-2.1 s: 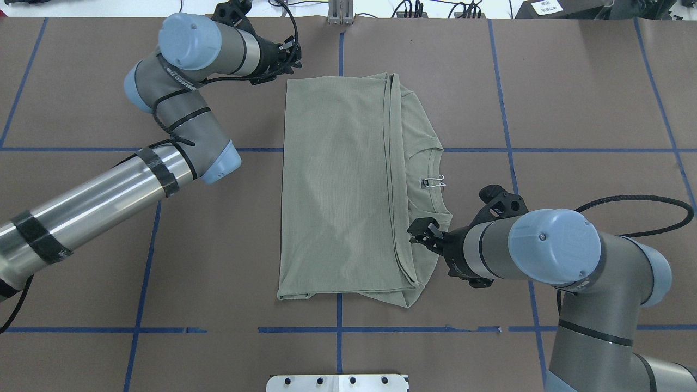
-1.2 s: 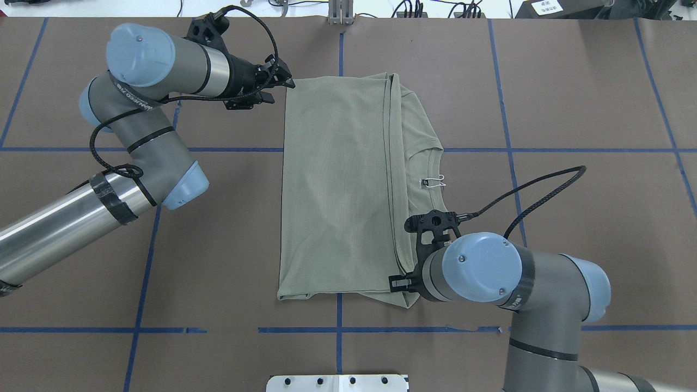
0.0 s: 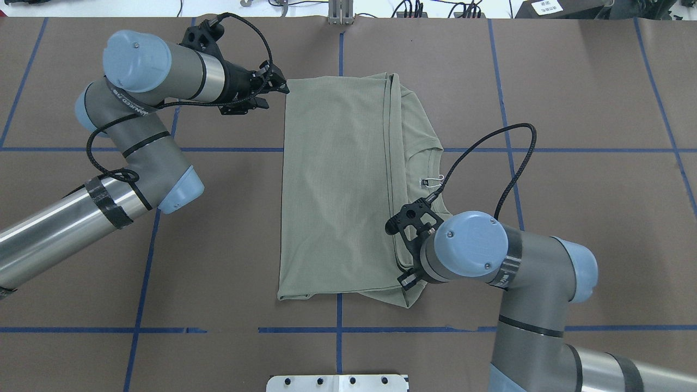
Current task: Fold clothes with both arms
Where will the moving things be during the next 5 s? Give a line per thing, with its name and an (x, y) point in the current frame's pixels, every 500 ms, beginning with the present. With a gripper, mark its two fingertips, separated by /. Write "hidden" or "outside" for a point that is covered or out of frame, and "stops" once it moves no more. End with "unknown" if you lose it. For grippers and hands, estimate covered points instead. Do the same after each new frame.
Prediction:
robot's left gripper: (268, 104)/(287, 90) (269, 103)/(288, 89) (269, 103)/(288, 89) (268, 103)/(288, 89) (268, 103)/(287, 89) (268, 104)/(287, 89) (267, 104)/(287, 89) (267, 104)/(286, 89) (267, 104)/(287, 89) (267, 142)/(285, 125) (279, 232)/(297, 215)
robot's right gripper: (420, 271)/(421, 270) (450, 300)/(451, 299) (434, 301)/(449, 296) (416, 285)/(449, 284) (415, 275)/(446, 287) (409, 271)/(443, 290) (409, 272)/(442, 293) (417, 281)/(427, 288) (414, 280)/(416, 282) stops

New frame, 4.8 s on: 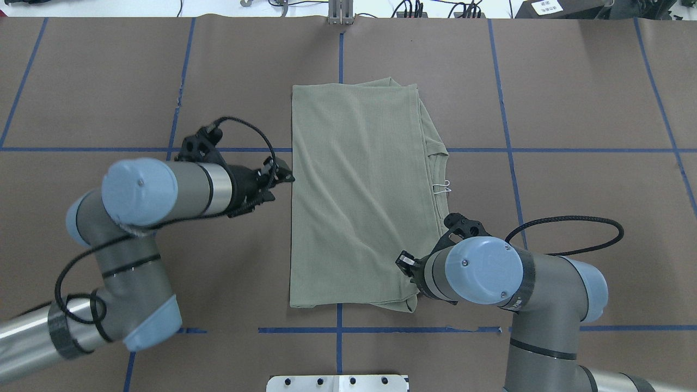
olive green shirt: (368, 196) (368, 196) (368, 196) (368, 196) (368, 197) (368, 205) (368, 201) (369, 173) (368, 166) (367, 160) (367, 157)
robot's left gripper: (275, 206)/(294, 189) (280, 270)/(299, 253) (284, 296)/(303, 279) (294, 297)/(301, 291) (298, 295)/(298, 294) (290, 302)/(291, 301) (303, 260)/(304, 259) (290, 162)/(291, 161) (292, 127)/(293, 126) (288, 105)/(290, 104) (269, 98)/(285, 86)
robot's right gripper: (415, 279)/(417, 281) (415, 280)/(416, 281) (414, 280)/(416, 281) (414, 280)/(416, 281) (413, 280)/(414, 281) (425, 290)/(427, 292) (426, 257)/(428, 259) (416, 174)/(417, 175) (406, 144)/(407, 145) (408, 122)/(414, 125) (430, 82)/(459, 89)

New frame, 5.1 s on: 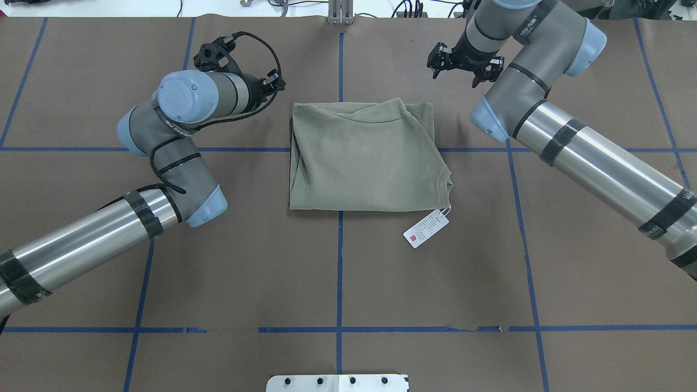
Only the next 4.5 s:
robot's left gripper: (267, 97)/(283, 87) (221, 102)/(238, 96) (104, 92)/(122, 92) outside/(0, 93) outside outside outside outside outside outside
robot's right gripper: (436, 78)/(469, 86) (493, 68)/(529, 78) (595, 64)/(631, 68) (669, 83)/outside (693, 104)/outside (694, 108)/outside (690, 121)/outside (694, 129)/outside stops

